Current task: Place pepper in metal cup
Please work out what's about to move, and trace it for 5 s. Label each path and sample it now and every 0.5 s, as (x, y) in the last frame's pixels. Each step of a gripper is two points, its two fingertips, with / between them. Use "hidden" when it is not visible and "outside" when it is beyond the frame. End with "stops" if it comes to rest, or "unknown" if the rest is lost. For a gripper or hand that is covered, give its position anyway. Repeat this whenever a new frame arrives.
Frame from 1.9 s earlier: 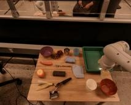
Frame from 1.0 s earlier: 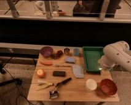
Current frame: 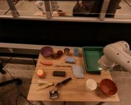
robot's right gripper: (102, 77)/(98, 62) (102, 77)/(98, 62) (102, 77)/(98, 62) (102, 77)/(98, 62) (102, 77)/(98, 62) (96, 80)/(92, 64) (92, 82)/(87, 66) (87, 84)/(82, 68) (82, 86)/(76, 71) (76, 88)/(70, 73) (72, 89)/(66, 74)

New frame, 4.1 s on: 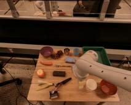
robot's right gripper: (80, 87)/(74, 71) (75, 88)/(69, 73) (71, 90)/(65, 75) (68, 90)/(61, 75) (66, 88)/(59, 74) (61, 83)/(58, 76) (59, 81)/(58, 79) (56, 80)/(53, 74) (53, 75)/(53, 74) (52, 74)/(52, 73) (51, 75)/(50, 72)

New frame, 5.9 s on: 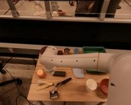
robot's right gripper: (50, 75)/(48, 72) (51, 78)/(47, 69) (52, 80)/(47, 67) (53, 79)/(48, 66) (49, 73)/(45, 62) (45, 71)/(40, 60) (47, 70)/(42, 60) (49, 68)/(45, 58) (49, 69)/(45, 59) (48, 69)/(44, 60) (49, 69)/(46, 60)

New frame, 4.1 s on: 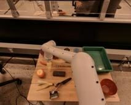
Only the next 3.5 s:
robot's right gripper: (48, 69)/(45, 59) (48, 69)/(45, 60) (49, 70)/(46, 60) (49, 70)/(47, 60) (50, 70)/(48, 61) (51, 70)/(48, 61) (51, 70)/(49, 61) (49, 70)/(47, 61)

